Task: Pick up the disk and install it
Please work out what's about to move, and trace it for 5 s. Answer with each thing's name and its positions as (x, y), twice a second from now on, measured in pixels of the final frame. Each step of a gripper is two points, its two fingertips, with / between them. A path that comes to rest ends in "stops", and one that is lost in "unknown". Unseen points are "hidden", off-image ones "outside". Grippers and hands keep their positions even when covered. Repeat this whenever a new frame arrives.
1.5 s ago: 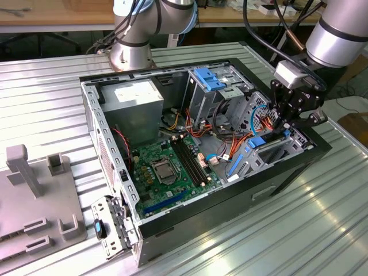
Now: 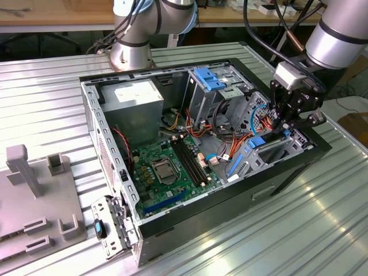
gripper: (277, 127)/(279, 130) (276, 128)/(278, 130) (276, 125)/(280, 130) (278, 127)/(278, 127) (278, 127)/(278, 127) (279, 126)/(279, 126) (283, 121)/(284, 121) (284, 121)/(284, 121) (282, 120)/(282, 121) (285, 114)/(285, 114) (282, 108)/(282, 108)

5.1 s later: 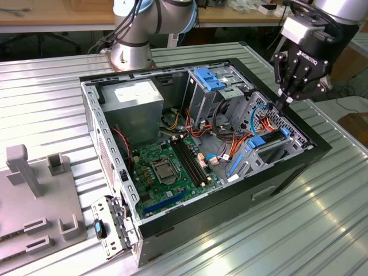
gripper: (281, 107)/(281, 107) (274, 99)/(274, 99) (274, 99)/(275, 99) (273, 98)/(276, 101) (266, 94)/(275, 101) (268, 97)/(277, 104) (265, 97)/(274, 103) (264, 99)/(273, 105) (265, 101)/(273, 107) stops

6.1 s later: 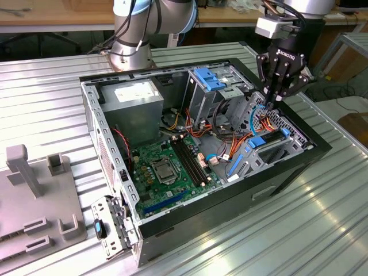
blue SATA cable: (258, 117) (260, 119) (260, 120) (260, 120) (260, 120) (260, 120) (262, 120) stops
gripper: (269, 106)/(273, 108) (274, 111)/(278, 114) (275, 112)/(279, 115) (275, 113)/(279, 116) (275, 113)/(279, 116) (273, 112)/(280, 117) (275, 113)/(282, 118) (278, 117)/(285, 121) (281, 121)/(285, 123) (282, 121)/(284, 123) (277, 122)/(280, 124)

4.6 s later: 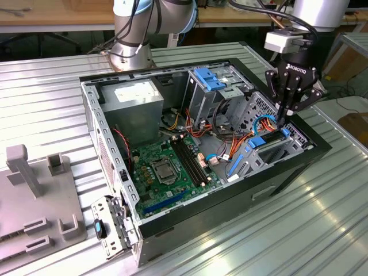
gripper: (282, 121)/(284, 123) (276, 122)/(279, 124) (272, 120)/(274, 121) (276, 125)/(279, 127) (276, 128)/(278, 129) (273, 127)/(275, 129) stops

